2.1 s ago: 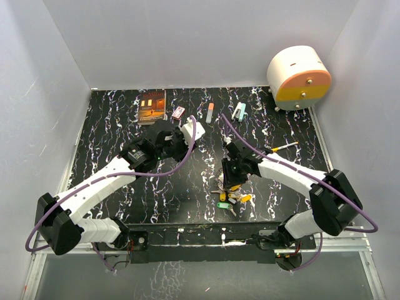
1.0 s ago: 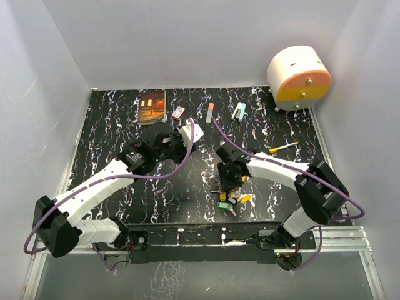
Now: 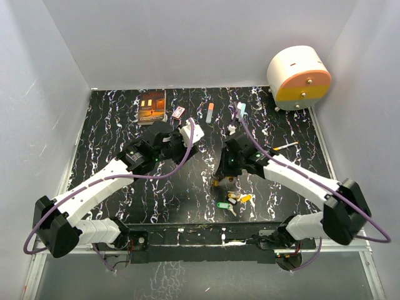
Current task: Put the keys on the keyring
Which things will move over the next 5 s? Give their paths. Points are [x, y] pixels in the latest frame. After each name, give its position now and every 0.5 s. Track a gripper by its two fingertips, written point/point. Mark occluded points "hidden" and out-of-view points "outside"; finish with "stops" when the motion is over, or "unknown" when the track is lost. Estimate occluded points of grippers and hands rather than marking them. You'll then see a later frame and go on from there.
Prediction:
large keyring with yellow grip and tagged keys: [224, 176] [223, 171] [222, 166] [213, 159] [211, 161] [212, 159] [212, 158] [214, 165] [214, 176] [214, 182] [215, 182]
robot's left gripper: [188, 142]/[194, 152] [193, 143]/[198, 152] [201, 140]/[205, 149] [207, 145]/[211, 155] [208, 142]/[212, 152] [209, 144]/[211, 148] [209, 145]/[210, 146] [210, 151]/[210, 152] [211, 167]/[211, 168] stops
robot's right gripper: [217, 174]/[218, 174] [216, 160]/[217, 161] [221, 149]/[221, 150] [217, 140]/[218, 141] [213, 143]/[213, 144] [211, 143]/[211, 144] [211, 143]/[211, 143] [225, 135]/[235, 141] [216, 158]/[223, 151] [214, 170]/[218, 164] [213, 170]/[214, 168]

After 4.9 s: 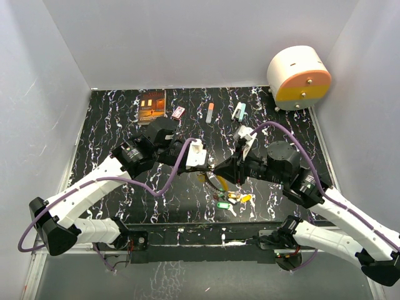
large keyring with yellow grip and tagged keys: [215, 182] [216, 181] [216, 181] [217, 180] [219, 180] [221, 180] [223, 181] [223, 181] [224, 181] stops
robot's left gripper: [211, 169]/[211, 170] [212, 168]/[211, 169] [212, 168]/[212, 169] [212, 167]/[212, 168] [213, 165]/[213, 167] [215, 165]/[215, 166] [219, 166]/[219, 167] [219, 167]/[218, 168] [217, 169]/[216, 172] stops
robot's right gripper: [213, 170]/[214, 168] [212, 169]/[215, 165] [213, 166]/[214, 165] [216, 165]/[216, 164] [223, 166]/[224, 164] [217, 173]/[222, 163] [212, 176]/[220, 160] [213, 171]/[215, 167] [214, 173]/[215, 170] stops

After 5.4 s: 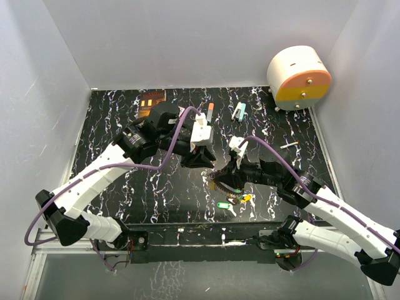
large keyring with yellow grip and tagged keys: [227, 184] [228, 181] [230, 179] [231, 178] [232, 178] [231, 178] [228, 177] [226, 175] stops
robot's left gripper: [216, 160]/[215, 166] [218, 159]/[217, 165] [216, 155]/[215, 160] [219, 159]/[219, 164] [220, 158]/[220, 160] [221, 159]/[221, 160] [223, 155]/[223, 156] [224, 153]/[224, 154] [226, 151]/[226, 152] [223, 153]/[224, 157] [219, 137]/[220, 157]
robot's right gripper: [215, 176]/[216, 174] [215, 174]/[216, 172] [218, 168]/[219, 167] [220, 166]/[221, 164] [220, 166]/[221, 164] [221, 165]/[222, 164] [220, 162]/[222, 161] [219, 159]/[220, 158] [217, 156]/[218, 155] [215, 158]/[216, 157] [218, 157]/[219, 156]

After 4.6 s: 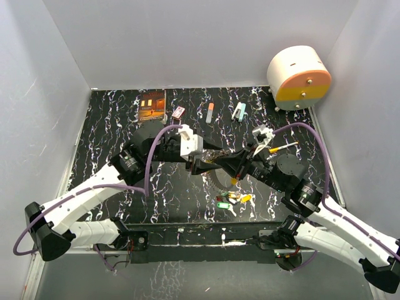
large keyring with yellow grip and tagged keys: [222, 176] [226, 175] [228, 176] [228, 176] [229, 176] [229, 176] [229, 176] [227, 175] [221, 170] [226, 176] [211, 173]
robot's left gripper: [222, 149]/[222, 165] [221, 138]/[222, 156] [223, 146]/[223, 158] [224, 150]/[224, 159] [227, 150]/[226, 154] [224, 152]/[224, 154] [224, 153]/[223, 156] [224, 154]/[224, 155] [220, 158]/[220, 159] [222, 159]/[222, 161] [222, 160]/[222, 161]
robot's right gripper: [215, 158]/[216, 157] [219, 157]/[220, 156] [221, 158]/[222, 157] [221, 159]/[222, 158] [221, 160]/[223, 159] [221, 160]/[223, 159] [222, 160]/[223, 159] [222, 161]/[224, 160] [231, 161]/[238, 157] [225, 163]/[228, 159] [224, 162]/[225, 161]

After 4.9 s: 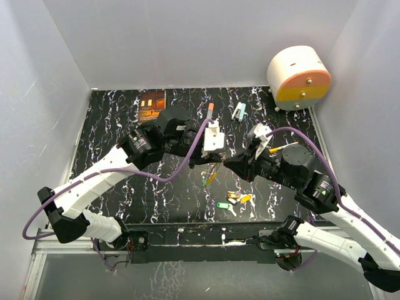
large keyring with yellow grip and tagged keys: [211, 173] [212, 175] [213, 176] [213, 177] [215, 177] [217, 177] [210, 176] [199, 164] [189, 155] stops
robot's left gripper: [222, 160]/[222, 161] [222, 160]/[222, 161] [222, 160]/[222, 161] [221, 161]/[221, 162] [219, 162]/[219, 163] [217, 160]/[217, 161] [214, 160]/[214, 161] [191, 130]/[194, 144] [172, 119]/[182, 139] [133, 103]/[157, 116] [123, 113]/[148, 121]
robot's right gripper: [224, 162]/[225, 161] [226, 162]/[226, 161] [226, 161]/[226, 160] [223, 161]/[224, 160] [223, 158]/[223, 157] [222, 160]/[223, 159] [216, 160]/[216, 160] [211, 143]/[212, 143] [213, 141]/[216, 139] [214, 143]/[234, 141] [223, 141]/[244, 140]

